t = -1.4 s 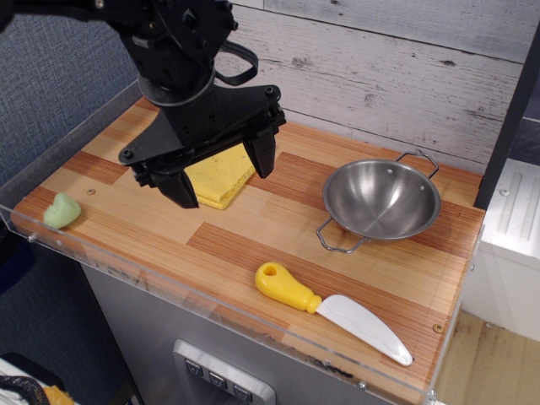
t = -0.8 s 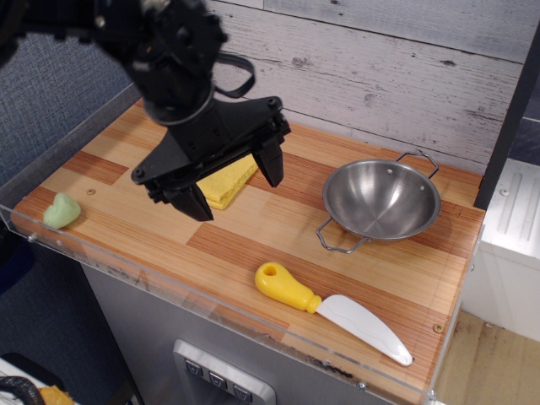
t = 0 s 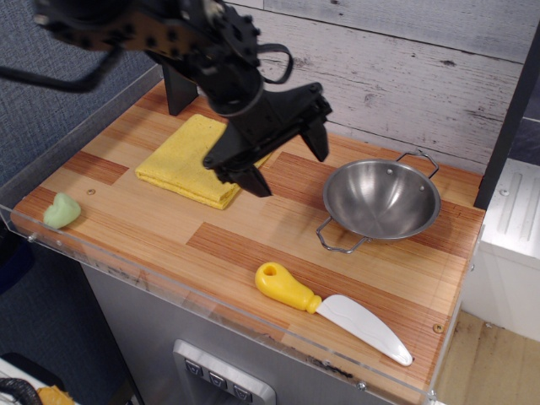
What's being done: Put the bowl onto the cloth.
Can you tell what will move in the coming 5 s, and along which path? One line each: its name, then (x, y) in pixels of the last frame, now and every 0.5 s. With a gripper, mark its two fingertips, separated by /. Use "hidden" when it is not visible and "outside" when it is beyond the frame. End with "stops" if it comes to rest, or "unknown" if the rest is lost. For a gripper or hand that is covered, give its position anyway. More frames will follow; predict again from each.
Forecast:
steel bowl with handles: (381, 201) (387, 197) (392, 193) (397, 189) (389, 159) (368, 121) (253, 91) (168, 90) (165, 116) (198, 135) (198, 142)
black robot gripper: (267, 196)/(323, 160) (292, 199)/(335, 172) (317, 203)/(347, 185) (343, 207)/(359, 197) (334, 181)/(348, 172) (308, 147)/(323, 136) (199, 122)/(214, 109) (120, 121)/(134, 108) (121, 143)/(135, 131) (157, 160)/(169, 149) (160, 178)/(181, 159)

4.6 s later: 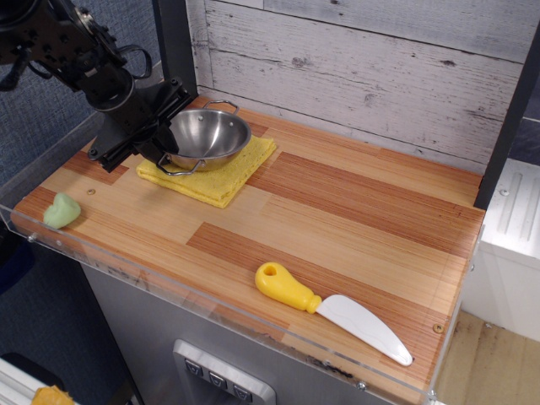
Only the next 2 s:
black robot gripper: (165, 163)/(175, 153) (157, 174)/(180, 153) (141, 155)/(175, 123) (126, 136)/(171, 92) (125, 127)/(175, 82)

